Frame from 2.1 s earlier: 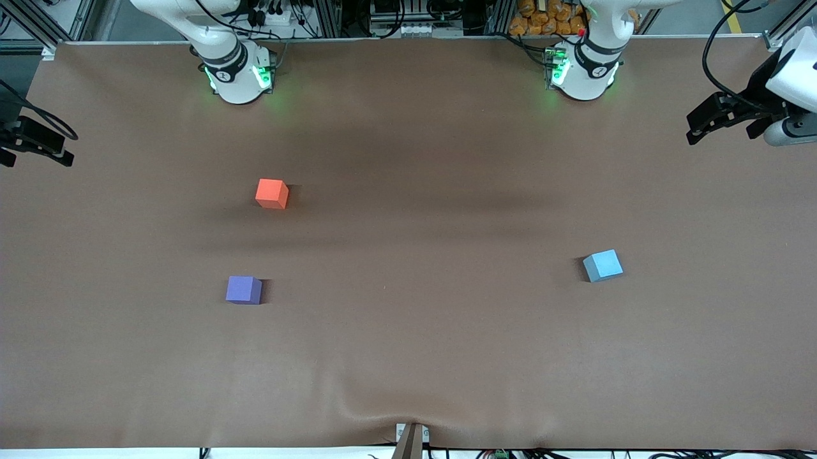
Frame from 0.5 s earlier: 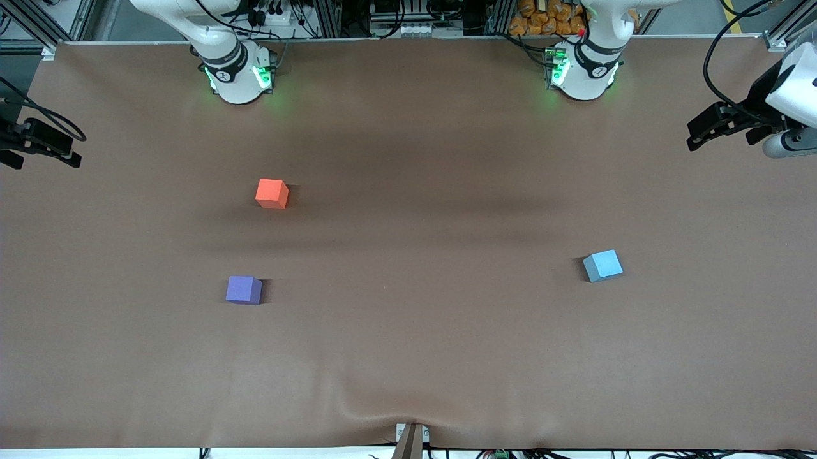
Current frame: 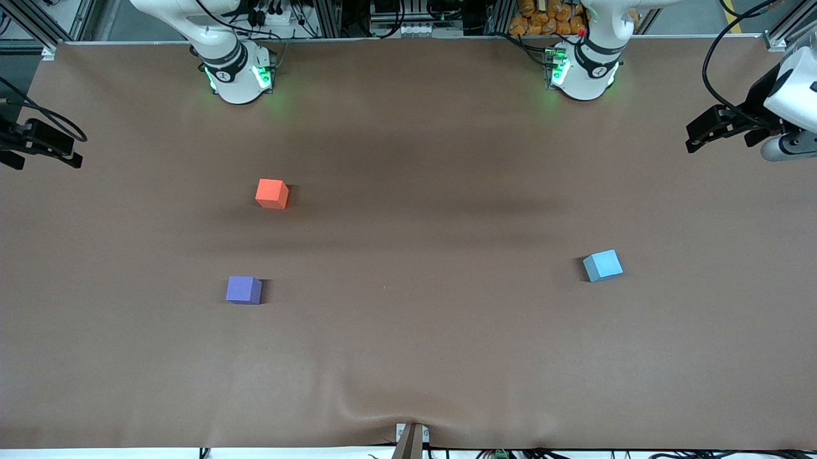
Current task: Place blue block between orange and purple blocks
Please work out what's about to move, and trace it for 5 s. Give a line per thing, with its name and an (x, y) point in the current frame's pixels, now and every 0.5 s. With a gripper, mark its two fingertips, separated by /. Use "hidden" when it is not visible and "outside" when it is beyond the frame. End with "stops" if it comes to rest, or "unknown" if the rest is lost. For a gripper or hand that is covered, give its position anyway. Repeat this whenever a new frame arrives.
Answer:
light blue block: (603, 265) (603, 265) (603, 265) (603, 265) (603, 265) (603, 265) (603, 265) (603, 265) (603, 265) (603, 265) (567, 265)
robot's left gripper: (690, 149)/(744, 142) (690, 149)/(744, 143) (690, 150)/(743, 143) (695, 160)/(748, 153) (669, 197)/(716, 191) (642, 238)/(682, 232) (619, 261)/(655, 256) (607, 266)/(641, 262) (594, 269)/(627, 265) (591, 269)/(616, 266) (564, 267)/(584, 268)
robot's right gripper: (24, 164)/(78, 162) (32, 167)/(87, 165) (29, 169)/(85, 166) (27, 169)/(83, 167) (33, 171)/(88, 168) (33, 172)/(89, 169) (65, 183)/(120, 176) (78, 190)/(131, 183) stops

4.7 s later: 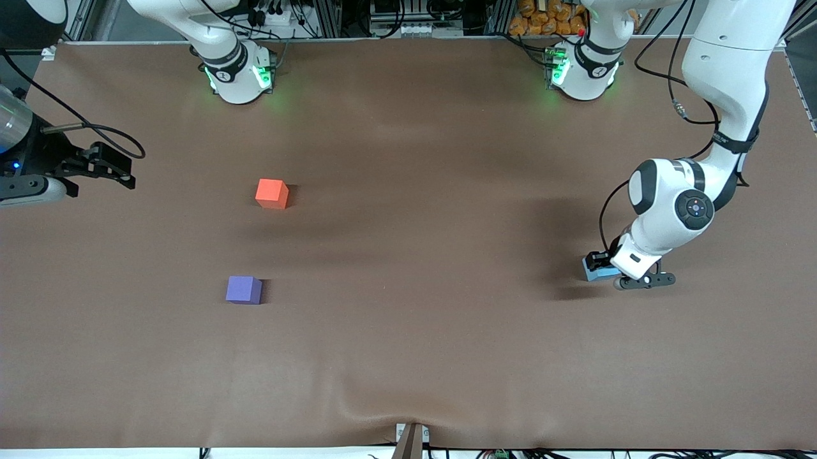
light blue block: (603, 265) (548, 264) hidden hidden hidden hidden (370, 241) stops
robot's left gripper: (591, 269)/(611, 267) (544, 266)/(565, 268) (465, 260)/(486, 263) (394, 243)/(413, 245) (366, 234)/(384, 237) (353, 238)/(385, 243) (399, 236)/(444, 236) (584, 223)/(636, 216) (665, 210)/(716, 195) (706, 203)/(758, 191) (711, 198)/(764, 186)
robot's right gripper: (78, 191)/(131, 184) (80, 191)/(132, 184) (81, 192)/(134, 184) (82, 192)/(135, 184) (83, 192)/(136, 184) (84, 192)/(137, 184) (94, 194)/(147, 185) (154, 218)/(203, 204) (193, 224)/(238, 208) (273, 232)/(314, 218) (335, 243)/(371, 233)

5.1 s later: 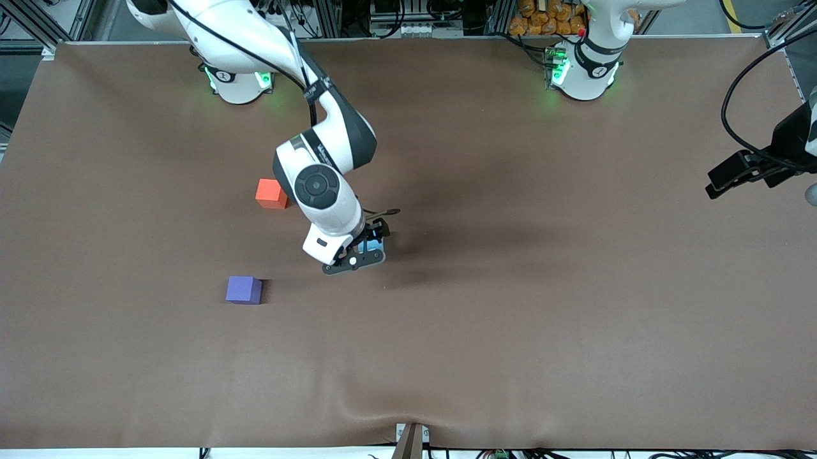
light blue block: (370, 241) (370, 241) (352, 243) (332, 245) (313, 247) (277, 238) (257, 233) stops
robot's left gripper: (712, 195)/(764, 183) (716, 183)/(769, 172) (716, 176)/(768, 164) (714, 177)/(766, 165) (714, 177)/(766, 165) (714, 177)/(766, 166) (711, 180)/(763, 168) (711, 181)/(762, 169) (711, 181)/(762, 169) (711, 181)/(762, 169) (705, 177)/(759, 169)
robot's right gripper: (338, 246)/(373, 236) (338, 249)/(371, 241) (351, 239)/(384, 233) (356, 244)/(375, 240) (312, 247)/(334, 246) (247, 239)/(269, 241) (242, 228)/(262, 231) (246, 232)/(265, 233) (243, 235)/(267, 235) (209, 243)/(242, 245) (135, 220)/(173, 222)

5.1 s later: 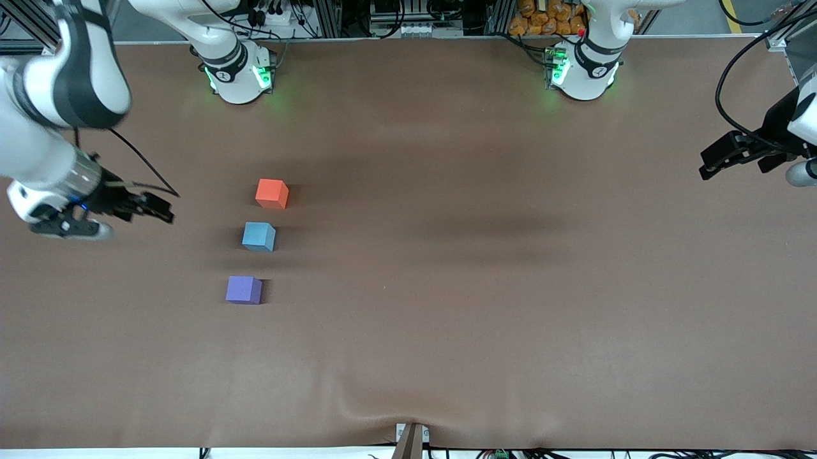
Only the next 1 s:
robot's left gripper: (704, 175)/(758, 168) (699, 166)/(753, 161) (703, 156)/(760, 151)
robot's right gripper: (128, 214)/(167, 216) (55, 167)/(104, 169) (31, 160)/(82, 164)

